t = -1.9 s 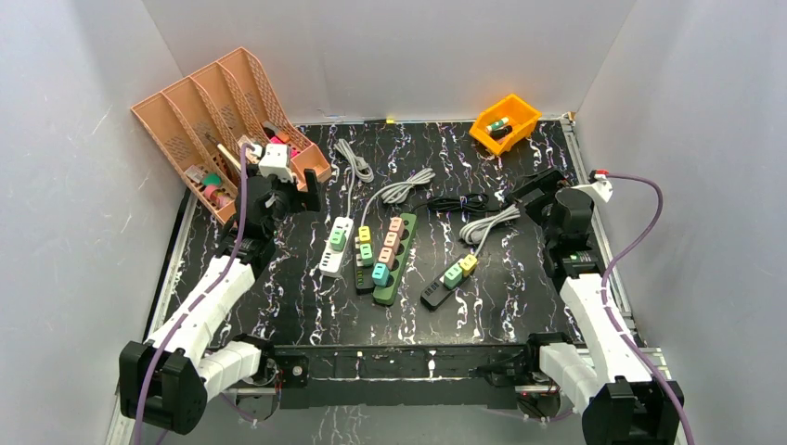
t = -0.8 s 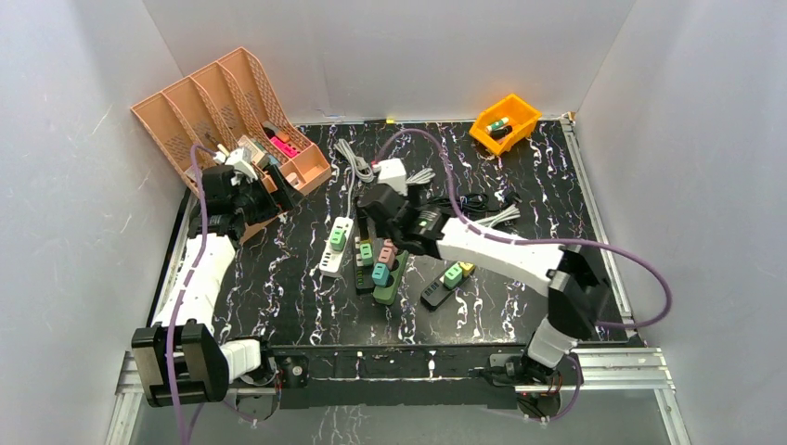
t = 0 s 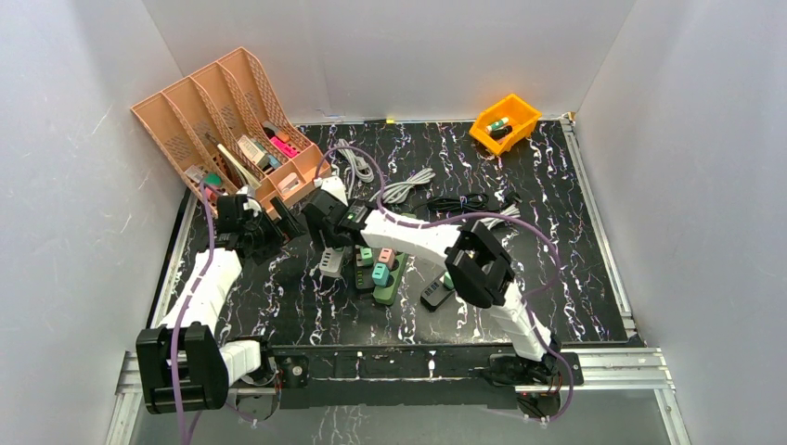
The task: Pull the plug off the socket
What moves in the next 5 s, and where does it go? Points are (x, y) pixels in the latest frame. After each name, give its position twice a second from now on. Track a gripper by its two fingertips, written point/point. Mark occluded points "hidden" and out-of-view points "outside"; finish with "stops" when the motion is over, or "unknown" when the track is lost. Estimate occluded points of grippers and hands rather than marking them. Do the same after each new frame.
white power strip: (336, 246) (342, 245) (338, 239) (333, 233) (333, 214) (343, 188) (346, 192) stops
green plug: hidden hidden hidden hidden (444, 182) (541, 220) (551, 229) (552, 223) stops
robot's left gripper: (280, 249)/(306, 230) (292, 253)/(316, 234) (318, 254)/(336, 235) (332, 246)/(343, 232) (338, 253)/(342, 247) (345, 215)/(350, 210) (346, 203)/(364, 188) (320, 232)/(344, 219) (308, 268)/(335, 251) (310, 287)/(336, 268) (318, 279)/(342, 260)
robot's right gripper: (324, 243)/(351, 235) (342, 241)/(351, 238) (341, 207)/(351, 206) (335, 213)/(344, 212) (345, 197)/(354, 196) (530, 200)/(536, 207) (547, 231)/(550, 248) (524, 211)/(534, 239) (369, 189)/(402, 190) (362, 232)/(382, 226) (360, 239)/(375, 234)

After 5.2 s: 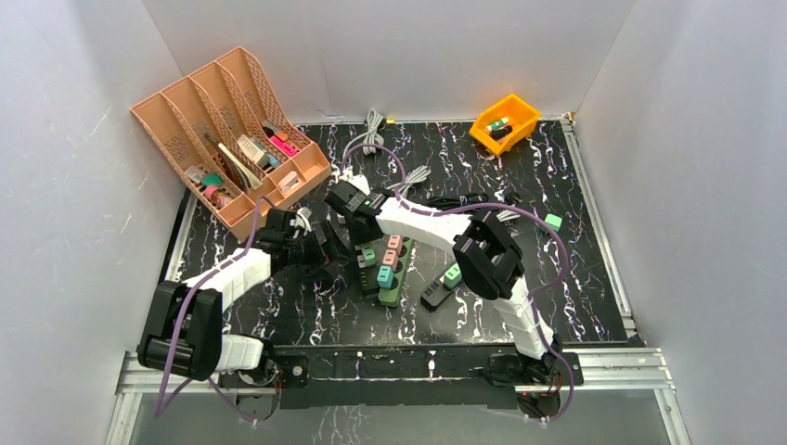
black power strip: (366, 268) (357, 251) (350, 243) (337, 202) (327, 168) (319, 164) (320, 168) (332, 180) (343, 182) (345, 183) (358, 180)
yellow plug: (365, 241) hidden (374, 187) (359, 238) (334, 266) (315, 263) stops
green plug: (369, 257) (364, 237) (362, 230) (351, 192) (343, 162) (335, 159) (335, 164) (347, 176) (356, 179) (358, 179) (400, 173)
robot's left gripper: (331, 275)/(355, 258) (349, 270)/(366, 257) (357, 261)/(363, 256) (343, 213)/(349, 208) (333, 184)/(340, 180) (319, 184)/(326, 180) (320, 194)/(327, 190) (336, 202)/(343, 199) (343, 207)/(351, 204) (345, 208)/(353, 205) (354, 200)/(362, 197)
robot's right gripper: (362, 240)/(371, 237) (354, 218)/(363, 216) (365, 181)/(373, 182) (371, 252)/(378, 249) (322, 265)/(329, 264) (301, 256)/(324, 252) (364, 180)/(387, 182) (348, 189)/(367, 192) (345, 182)/(359, 183) (358, 183)/(364, 183) (413, 175)/(420, 175)

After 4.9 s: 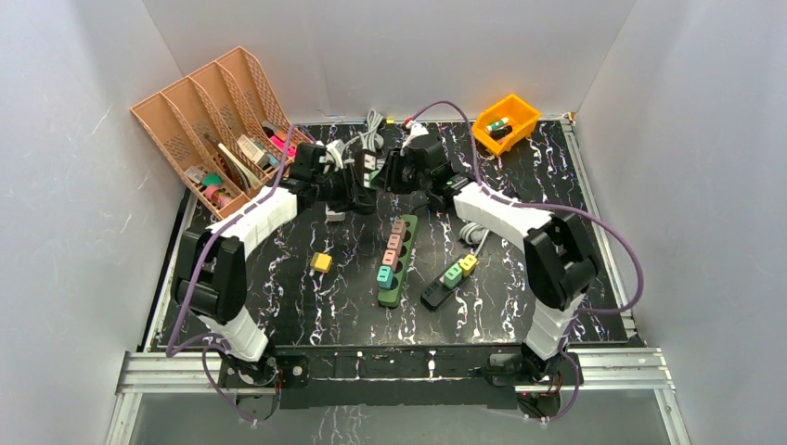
black power strip: (365, 181) (333, 176) (346, 154) (350, 167) (359, 173) stops
green plug: (375, 178) (481, 157) (522, 222) (543, 245) (540, 259) (540, 259) hidden hidden hidden (540, 259) (540, 259)
green power strip: (397, 261) (397, 261) (397, 261) (397, 261) (397, 261) (397, 261) (397, 261) (397, 261) (397, 259) (401, 207) (394, 193)
pink plug: (398, 227) (398, 227) (398, 227) (398, 227) (398, 227) (398, 227) (398, 227) (398, 227) (398, 228) (409, 181) (405, 166)
pink plug: (395, 242) (395, 242) (395, 242) (395, 242) (395, 242) (395, 242) (395, 242) (395, 242) (396, 243) (408, 197) (405, 183)
pink plug: (390, 258) (390, 258) (390, 258) (390, 258) (390, 258) (390, 258) (390, 258) (390, 258) (393, 259) (407, 215) (405, 202)
teal plug: (385, 277) (385, 277) (385, 277) (385, 277) (385, 277) (385, 277) (385, 277) (385, 277) (391, 278) (406, 235) (406, 222)
robot's left gripper: (360, 206)/(368, 203) (339, 200)/(348, 196) (354, 170)/(361, 167) (337, 191)/(363, 180) (344, 272)/(372, 265) (364, 290)/(393, 290) (357, 291)/(386, 289) (353, 294)/(381, 293) (355, 287)/(385, 285) (355, 228)/(380, 224) (382, 223)/(398, 228)
robot's right gripper: (375, 181)/(383, 181) (481, 159)/(487, 162) (527, 222)/(530, 230) (544, 243)/(545, 252) (544, 239)/(551, 271) (507, 200)/(531, 225) (398, 203)/(431, 207) (388, 224)/(415, 223) (396, 228)/(404, 228) (403, 164)/(412, 166) (395, 159)/(403, 160)

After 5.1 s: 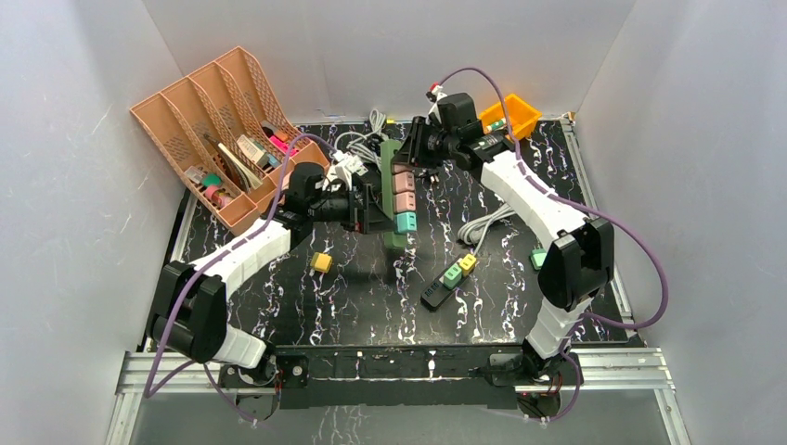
green power strip: (392, 192) (391, 180) (394, 167) (402, 163) (417, 168) (397, 174) (392, 161) (387, 149) (381, 151) stops
pink plug: (403, 165) (402, 156) (408, 146) (415, 143) (436, 150) (468, 153) (434, 193) (399, 234) (390, 245) stops
pink plug: (403, 182) (403, 174) (407, 164) (413, 160) (428, 166) (408, 165) (404, 153) (401, 141) (394, 145) stops
pink plug: (405, 202) (405, 193) (406, 184) (413, 181) (422, 185) (406, 179) (400, 164) (395, 149) (388, 154) stops
teal plug: (406, 221) (407, 214) (406, 205) (411, 201) (417, 205) (402, 195) (394, 179) (387, 162) (381, 167) (382, 171) (382, 173)
robot's left gripper: (381, 223)/(398, 227) (389, 231)/(410, 238) (399, 224)/(405, 225) (405, 219)/(410, 219) (407, 220)/(413, 221) (391, 217)/(397, 215) (370, 175)/(377, 173) (366, 175)/(373, 174) (359, 189)/(366, 188) stops
robot's right gripper: (395, 160)/(403, 161) (395, 150)/(403, 152) (400, 140)/(408, 142) (407, 138)/(416, 139) (420, 142)/(429, 143) (453, 152)/(460, 154) (401, 244)/(409, 244) (378, 238)/(397, 238) (438, 131)/(452, 145) (404, 146)/(414, 163) (393, 143)/(402, 158)

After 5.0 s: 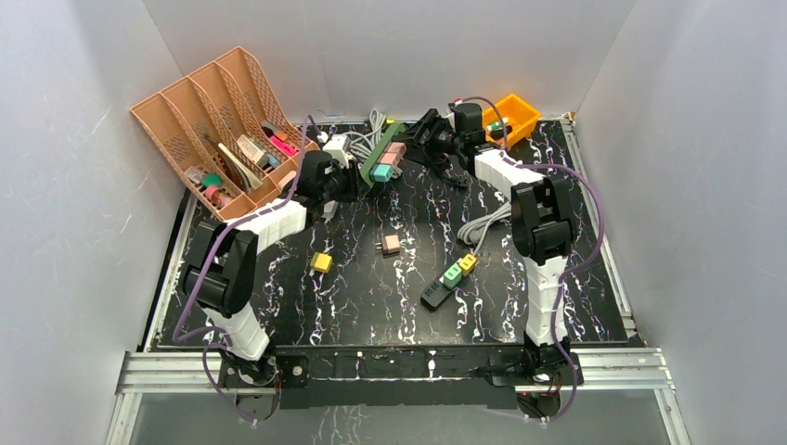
green power strip: (381, 154) (382, 154) (386, 155) (398, 168) (397, 173) (391, 165) (387, 168) (381, 174) (379, 173) (362, 165) (353, 166)
pink plug: (396, 149) (400, 149) (401, 153) (410, 168) (409, 172) (406, 164) (402, 166) (398, 171) (398, 165) (405, 154) (390, 217)
pink plug: (389, 160) (389, 160) (391, 167) (401, 182) (401, 187) (398, 180) (396, 183) (393, 188) (391, 186) (374, 177) (367, 177)
teal plug: (382, 173) (382, 175) (384, 181) (394, 197) (394, 203) (392, 197) (392, 200) (389, 207) (390, 205) (372, 194) (363, 194)
robot's left gripper: (362, 186)/(369, 187) (362, 187)/(370, 188) (359, 196)/(367, 195) (344, 183)/(345, 183) (364, 186)/(387, 185) (359, 158)/(382, 153) (376, 150)/(397, 146) (389, 154)/(411, 153) (393, 153)/(401, 152) (360, 150)/(368, 151) (363, 142)/(371, 143)
robot's right gripper: (395, 139)/(404, 155) (392, 151)/(395, 155) (394, 155)/(399, 160) (405, 170)/(412, 174) (403, 170)/(410, 174) (398, 166)/(404, 169) (396, 169)/(402, 171) (391, 172)/(396, 173) (393, 168)/(399, 170) (415, 125)/(420, 126) (397, 209)/(403, 211)

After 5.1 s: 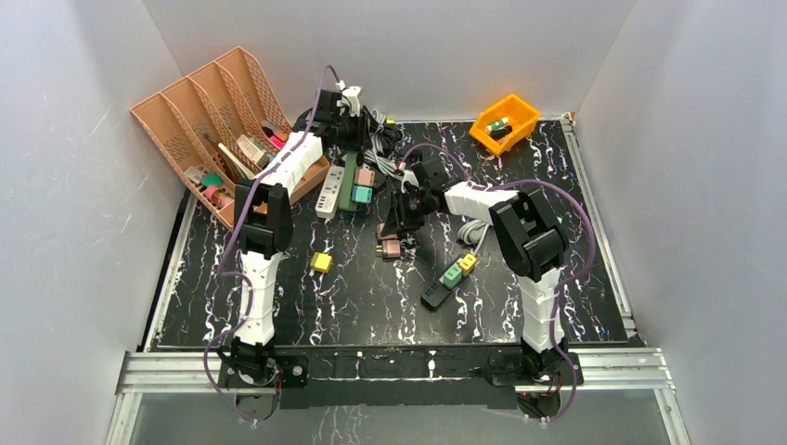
green power strip: (352, 166) (352, 166) (354, 167) (359, 168) (366, 165) (371, 162) (320, 162) (327, 156) (323, 156) (324, 155) (331, 163)
pink plug: (365, 177) (364, 178) (366, 179) (370, 181) (377, 179) (384, 176) (422, 167) (416, 221) (412, 228) (414, 224) (416, 222)
teal plug: (362, 194) (362, 195) (365, 196) (368, 197) (375, 195) (380, 193) (322, 194) (319, 192) (319, 192) (333, 191) (343, 198)
robot's left gripper: (363, 145)/(370, 145) (362, 145)/(370, 146) (365, 145)/(372, 146) (367, 149)/(374, 149) (368, 147)/(375, 148) (369, 134)/(376, 137) (327, 132)/(335, 135) (345, 138)/(349, 141) (335, 131)/(342, 133) (332, 133)/(339, 133) (343, 133)/(351, 133)
robot's right gripper: (384, 234)/(390, 234) (379, 210)/(395, 209) (368, 178)/(384, 178) (365, 179)/(372, 180) (367, 177)/(373, 178) (393, 166)/(398, 167) (410, 165)/(416, 166) (409, 219)/(415, 221) (405, 225)/(416, 227) (404, 184)/(425, 184) (345, 179)/(367, 175)

